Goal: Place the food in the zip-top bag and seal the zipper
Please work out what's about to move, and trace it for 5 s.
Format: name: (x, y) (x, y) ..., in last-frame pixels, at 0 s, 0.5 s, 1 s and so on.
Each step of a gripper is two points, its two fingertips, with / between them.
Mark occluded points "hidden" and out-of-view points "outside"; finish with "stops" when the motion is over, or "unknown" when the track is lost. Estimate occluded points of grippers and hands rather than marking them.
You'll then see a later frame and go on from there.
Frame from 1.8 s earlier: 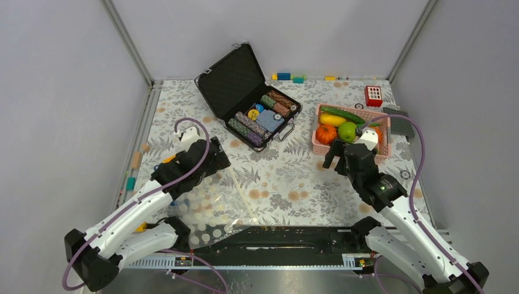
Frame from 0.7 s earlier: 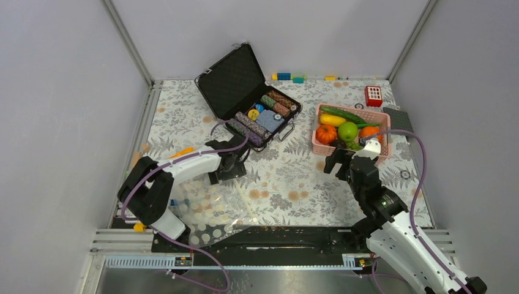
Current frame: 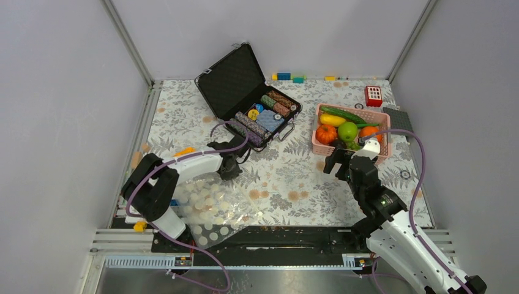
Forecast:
clear zip-top bag: (214, 209) (230, 197) (246, 186) (247, 185) (247, 185) (246, 185) (243, 186) (246, 187) (250, 188) (255, 188) (255, 185)
robot's left gripper: (231, 178)/(232, 177) (249, 169)/(250, 169) (266, 158)/(267, 158) (266, 158)/(266, 158) (266, 158)/(266, 158) (263, 158)/(264, 158) (263, 157)/(263, 157) (261, 158)/(262, 158) (250, 159)/(272, 157) (245, 167)/(265, 166) (245, 169)/(264, 166)
robot's right gripper: (327, 158)/(350, 163) (317, 159)/(339, 161) (277, 177)/(293, 171) (265, 177)/(283, 171) (264, 179)/(283, 173) (266, 174)/(288, 171) (267, 176)/(283, 174) (263, 183)/(272, 180) (268, 177)/(268, 177) stops

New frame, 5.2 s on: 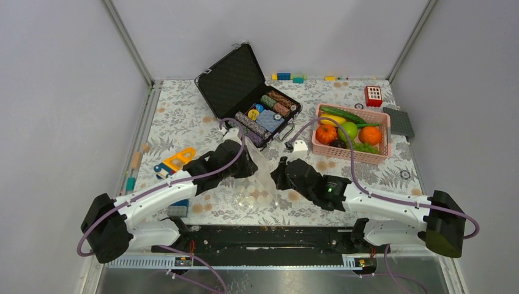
clear zip-top bag: (255, 184) (247, 184) (239, 187) (242, 186) (243, 186) (245, 185) (248, 184) (252, 184) (254, 183) (255, 183) (241, 177)
robot's left gripper: (254, 168)/(257, 167) (251, 168)/(252, 168) (254, 169)/(254, 169) (255, 168)/(256, 168) (257, 168)/(257, 168) (257, 171)/(258, 171) (246, 169)/(246, 169) (225, 172)/(228, 172) (225, 173)/(244, 174) (247, 176)/(248, 176) (238, 158)/(239, 158)
robot's right gripper: (272, 174)/(272, 174) (265, 174)/(282, 167) (256, 179)/(272, 169) (253, 184)/(270, 175) (259, 184)/(275, 178) (261, 176)/(276, 172) (268, 168)/(268, 168) (276, 167)/(276, 167) (281, 174)/(281, 174) (278, 176)/(278, 176) (269, 173)/(288, 164)

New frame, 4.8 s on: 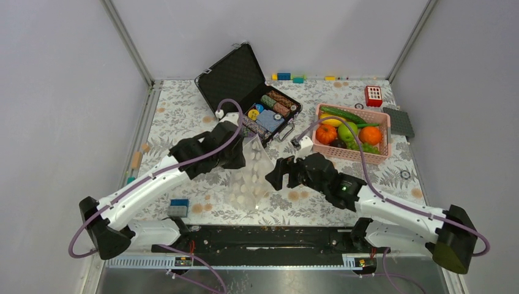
clear zip-top bag: (250, 176) (223, 178) (222, 170) (225, 163) (225, 165) (225, 170) (227, 172) (228, 175) stops
pink plastic basket: (351, 133) (351, 133) (351, 134) (350, 136) (335, 153) (322, 165) (317, 167) (313, 168) stops
orange toy pumpkin: (326, 134) (326, 134) (325, 135) hidden hidden hidden hidden (289, 176) (287, 174) stops
green cucumber: (343, 114) (343, 114) (344, 114) (342, 118) (325, 134) (310, 146) (304, 148) (299, 149) stops
green apple: (348, 131) (348, 131) hidden (346, 135) (332, 149) hidden hidden hidden hidden hidden hidden
yellow mango: (332, 120) (332, 120) hidden (327, 127) (314, 141) (301, 154) (296, 157) (291, 159) hidden hidden hidden
round orange fruit: (370, 136) (370, 136) (370, 136) (369, 137) (354, 148) hidden hidden hidden hidden (331, 162) (331, 163)
green grape bunch: (362, 148) (362, 148) hidden hidden hidden hidden hidden (328, 182) stops
dark purple plum: (337, 144) hidden (337, 144) (336, 148) hidden hidden hidden (306, 184) (302, 183) stops
thin green chili pepper: (367, 125) (367, 125) (367, 125) (364, 126) (346, 139) (332, 149) (329, 150) (327, 151) stops
robot's left gripper: (243, 161)/(244, 161) (224, 157)/(225, 157) (222, 149)/(222, 149) (226, 141)/(227, 141) (229, 141)/(230, 141) (229, 155)/(229, 155) (230, 156)/(230, 156) (232, 156)/(233, 156) (236, 157)/(236, 157) stops
robot's right gripper: (266, 176)/(284, 169) (289, 157)/(311, 149) (305, 129)/(325, 131) (311, 140)/(318, 140) (300, 171)/(303, 171) (268, 184)/(285, 182) (284, 166)/(304, 159) (286, 176)/(299, 170) (287, 172)/(295, 166) (281, 168)/(290, 161) (282, 163)/(283, 162)

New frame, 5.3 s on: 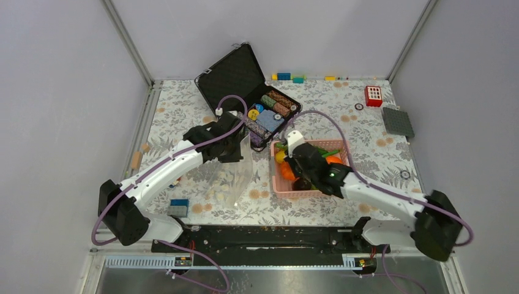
clear zip-top bag: (230, 175) (231, 176) (235, 179) (245, 180) (248, 178) (248, 174) stops
orange toy pumpkin: (289, 171) (270, 169) (249, 175) (256, 166) (247, 179) (241, 187) stops
robot's right gripper: (291, 161)/(292, 161) (273, 160)/(274, 159) (247, 166)/(247, 166) (265, 158)/(265, 158) (249, 155)/(258, 150) (249, 158)/(272, 146) (280, 156)/(299, 138) (279, 154)/(289, 135) (282, 144)/(289, 132) (286, 141)/(288, 138) (297, 134)/(300, 131)

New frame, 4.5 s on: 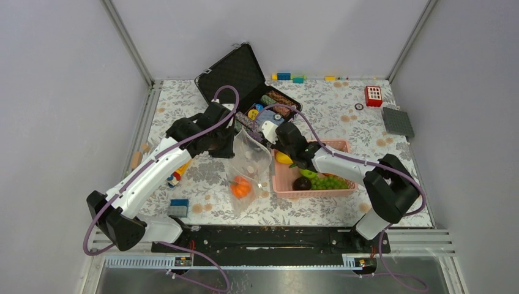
green cucumber: hidden hidden hidden (259, 149) (256, 150) (249, 148) (244, 152) (242, 162) (241, 171) stops
robot's right gripper: (286, 141)/(288, 138) (298, 134)/(301, 130) (287, 135)/(290, 131) (255, 145)/(257, 139) (267, 143)/(269, 137) (243, 144)/(245, 139) (237, 154)/(242, 140) (245, 157)/(258, 134) (294, 152)/(318, 152) (302, 162)/(325, 165) (305, 169)/(324, 172)

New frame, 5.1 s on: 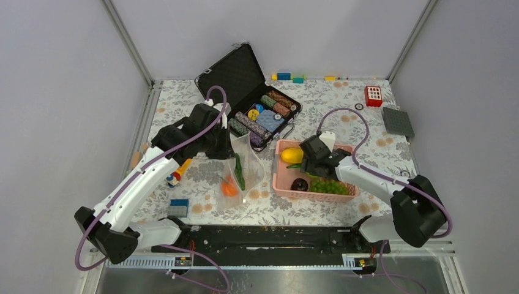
green cucumber: (238, 171) (239, 172) (239, 172) (239, 175) (239, 178) (239, 184) stops
green apple: (313, 169) (287, 156) (250, 157) (253, 154) (254, 156) (251, 170) (250, 173) stops
robot's right gripper: (306, 168)/(322, 170) (293, 150)/(307, 147) (246, 168)/(254, 154) (249, 166)/(263, 157) (244, 160)/(261, 151) (242, 165)/(262, 153) (270, 157)/(291, 143) (286, 166)/(303, 151) (283, 162)/(298, 146) (283, 163)/(299, 149) (284, 162)/(297, 154)

